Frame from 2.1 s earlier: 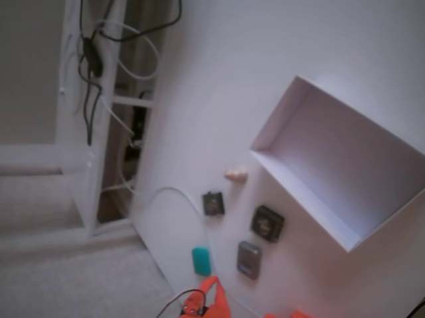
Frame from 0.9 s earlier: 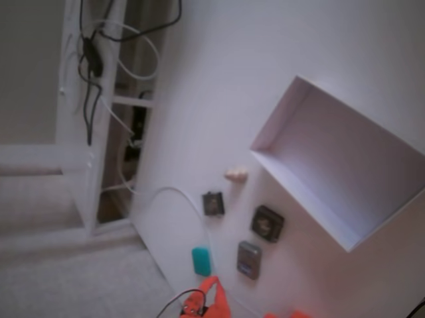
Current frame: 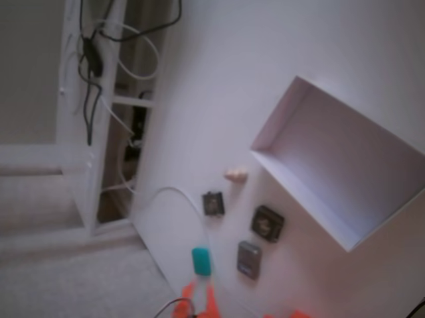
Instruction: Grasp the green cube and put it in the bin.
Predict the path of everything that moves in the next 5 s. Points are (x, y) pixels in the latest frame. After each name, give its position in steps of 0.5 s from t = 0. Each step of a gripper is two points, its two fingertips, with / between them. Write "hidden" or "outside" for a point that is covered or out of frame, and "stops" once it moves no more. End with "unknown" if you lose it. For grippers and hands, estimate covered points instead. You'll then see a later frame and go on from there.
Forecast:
orange robot gripper: (194, 284)/(210, 286) (76, 306)/(146, 297) (107, 277)/(157, 287) (153, 258)/(186, 277) (167, 255)/(198, 271) (176, 250)/(206, 264) (184, 251)/(212, 266) (187, 253)/(214, 268) (186, 252)/(212, 264) (185, 254)/(211, 266) (188, 255)/(210, 265)

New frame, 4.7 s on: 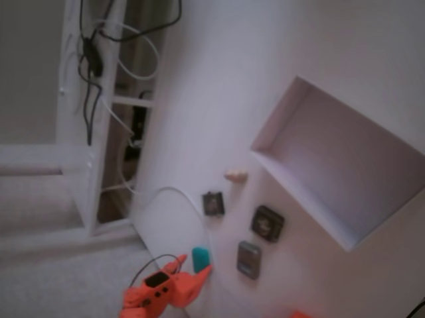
green rectangular case: (201, 261) (201, 260) (201, 259) (197, 263) (197, 270) (198, 270) (164, 260) (174, 249) (254, 219) (309, 209) (334, 172)
orange robot gripper: (185, 254)/(211, 266) (189, 255)/(210, 265) (192, 256)/(210, 264) (197, 256)/(209, 261) (202, 257)/(210, 261) (204, 255)/(211, 259) (171, 246)/(178, 249) (190, 229)/(196, 238) (268, 196)/(272, 210) (320, 186)/(318, 205) (291, 154)/(295, 183)

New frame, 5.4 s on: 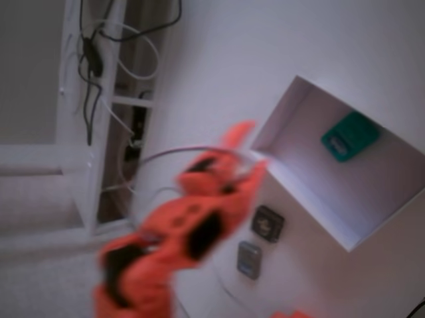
orange robot gripper: (254, 123)/(266, 161) (86, 268)/(127, 266) (139, 277)/(178, 279) (181, 282)/(211, 285) (206, 281)/(216, 284) (216, 281)/(218, 283) stops

